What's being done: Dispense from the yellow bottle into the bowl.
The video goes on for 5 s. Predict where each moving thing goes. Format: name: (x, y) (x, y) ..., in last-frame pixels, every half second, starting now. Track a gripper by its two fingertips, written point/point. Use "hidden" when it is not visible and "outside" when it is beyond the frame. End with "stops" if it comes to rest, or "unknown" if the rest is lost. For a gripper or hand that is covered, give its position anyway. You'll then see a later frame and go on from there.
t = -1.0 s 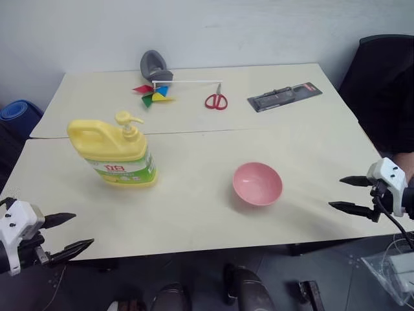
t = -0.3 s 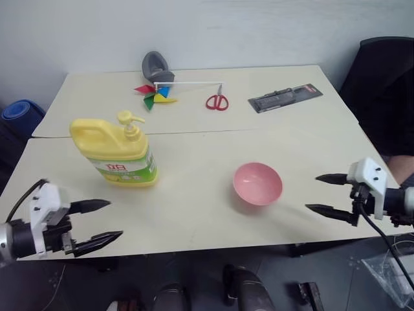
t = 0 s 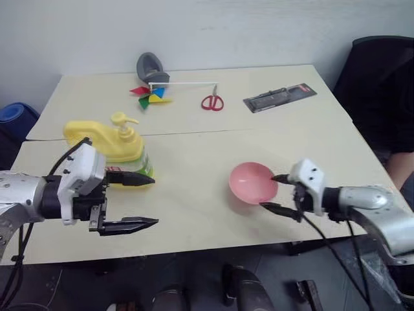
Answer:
pink bowl: (254, 183) (254, 183) (254, 183) (252, 172) (196, 127) (168, 125) (155, 122) (150, 123) (150, 123) (155, 125) (154, 129)
left gripper: (155, 181)/(159, 220) (157, 185)/(158, 224) (156, 188)/(155, 228) (153, 165)/(155, 203) (86, 93)/(91, 110) (105, 106)/(105, 110) (106, 113)/(107, 116) (104, 113)/(105, 116) (108, 113)/(109, 116) (110, 115)/(110, 118) (112, 117)/(112, 120)
right gripper: (270, 178)/(259, 203) (250, 191)/(241, 216) (243, 196)/(240, 205) (242, 186)/(238, 192) (197, 144)/(193, 153) (172, 141)/(170, 152) (163, 139)/(160, 150) (159, 140)/(157, 152) (160, 141)/(158, 152) (164, 142)/(162, 154) (164, 148)/(163, 159)

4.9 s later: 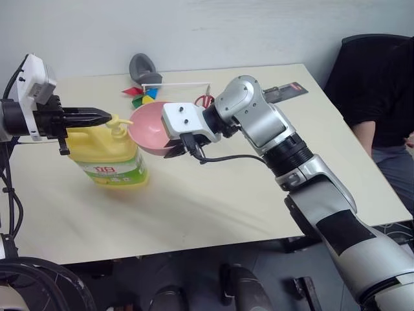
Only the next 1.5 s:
pink bowl: (154, 128) (155, 132) (155, 133) (209, 150)
left gripper: (112, 116)/(112, 119) (112, 124)/(112, 126) (120, 116)/(120, 119) (97, 88)/(98, 121)
right gripper: (164, 147)/(163, 158) (165, 150)/(164, 161) (166, 152)/(165, 163) (210, 166)/(207, 175)

